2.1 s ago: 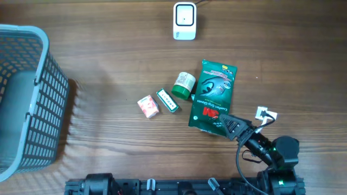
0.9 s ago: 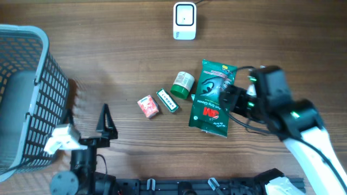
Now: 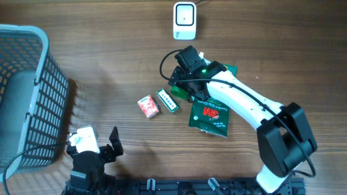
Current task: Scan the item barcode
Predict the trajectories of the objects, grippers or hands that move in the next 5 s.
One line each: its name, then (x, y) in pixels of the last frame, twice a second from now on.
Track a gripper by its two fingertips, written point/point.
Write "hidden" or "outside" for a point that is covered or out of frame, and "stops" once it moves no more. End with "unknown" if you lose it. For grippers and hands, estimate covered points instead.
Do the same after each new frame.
white jar with green lid: (182, 85) (182, 86) (185, 92) (178, 103) (178, 106) (178, 105) (178, 104) (177, 103) (178, 103) (179, 104) (183, 110)
green 3M gloves pack: (214, 99) (219, 99) (219, 99) (219, 100) (220, 99) (221, 99) stops
robot's right gripper: (174, 81)/(197, 92) (173, 83)/(189, 93) (176, 86)/(187, 98) (172, 93)/(183, 111) (180, 90)/(204, 99) (163, 101)/(186, 118) (165, 108)/(181, 123) (181, 100)/(203, 107) (173, 97)/(199, 103) (167, 114)/(187, 114) (173, 113)/(189, 119)

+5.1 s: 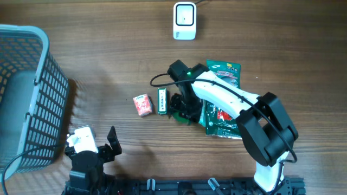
white jar with green lid: (183, 112) (181, 138) (175, 139) (174, 139) (178, 138) (188, 125) (189, 124) (184, 127) (184, 126) (182, 125) (176, 126)
robot's right gripper: (171, 118)/(187, 124) (167, 144)/(188, 150) (185, 107)/(215, 119) (169, 126)/(188, 146) (169, 138)/(188, 141) (183, 112)/(211, 124) (187, 112)/(196, 133) (175, 125)/(200, 119) (178, 112)/(189, 137) (180, 118)/(191, 140) (162, 123)/(175, 134)

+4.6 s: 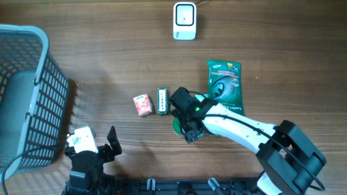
white jar with green lid: (182, 125) (174, 126) (177, 102) (184, 75) (185, 71) (191, 74) (196, 77) (193, 49) (193, 11) (296, 57) hidden
robot's right gripper: (178, 118)/(188, 136) (160, 121)/(172, 132) (162, 103)/(175, 107) (179, 39)/(198, 39) (169, 61)/(192, 59) (173, 75)/(187, 74) (189, 89)/(203, 98) (189, 39)/(203, 43) (178, 18)/(191, 21) (324, 33)/(335, 47) outside

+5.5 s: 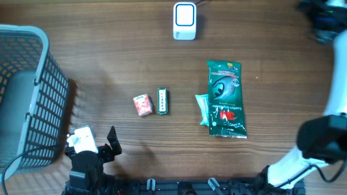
green 3M gloves pack: (226, 99) (226, 99) (228, 101) (230, 108) (197, 96) (183, 97) (195, 120) (191, 124) (194, 115) (218, 75) (212, 75)
robot's right gripper: (288, 2)/(307, 24) (198, 75)/(229, 77) (196, 76)/(222, 79) (229, 89)/(229, 89) (194, 71)/(194, 71) (183, 92)/(183, 92) (193, 104)/(215, 109) (191, 128)/(199, 130) (188, 121)/(188, 121) (220, 80)/(221, 80) (208, 88)/(208, 88)

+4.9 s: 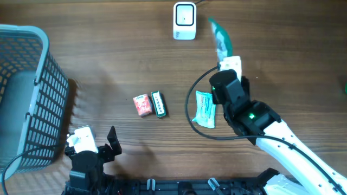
green 3M gloves pack: (226, 61) (183, 107) (183, 114) (180, 95) (184, 86) (184, 90) (183, 94) (184, 94) (185, 94) (187, 94) (190, 95)
robot's left gripper: (83, 136)/(112, 129) (83, 136)/(112, 129) (81, 136)/(110, 129) (80, 136)/(109, 128) (80, 136)/(109, 128) (89, 112)/(117, 109) (136, 64)/(136, 64) (163, 72)/(163, 72) (174, 73)/(174, 73) (184, 60)/(184, 60) (190, 69)/(190, 69)
robot's right gripper: (226, 77)/(226, 77) (185, 127)/(185, 127) (187, 126)/(187, 126) (175, 118)/(175, 117) (184, 94)/(185, 94) (184, 106)/(184, 106) stops

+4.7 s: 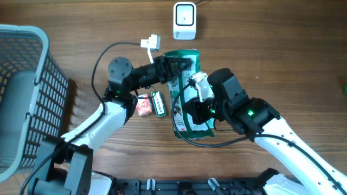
green 3M gloves pack: (189, 94) (190, 95) (191, 80) (200, 57) (208, 34) (209, 15) (206, 16) (210, 17) hidden (323, 60) (323, 60)
robot's left gripper: (191, 63)/(191, 63) (180, 61)/(180, 61) (133, 70)/(133, 70) (109, 115)/(109, 115) (80, 122)/(110, 123) (68, 121)/(104, 124) (68, 120)/(103, 120) (68, 121)/(104, 121) (76, 130)/(109, 129) (80, 139)/(112, 137) (79, 139)/(112, 137)
robot's right gripper: (183, 107)/(184, 107) (184, 108)/(184, 107) (187, 94)/(188, 94) (198, 84)/(198, 84) (213, 41)/(214, 41) (219, 11)/(219, 11) (209, 20)/(210, 20) (218, 19)/(219, 19) (318, 35)/(318, 35) (269, 24)/(299, 30) (187, 100)/(216, 101)

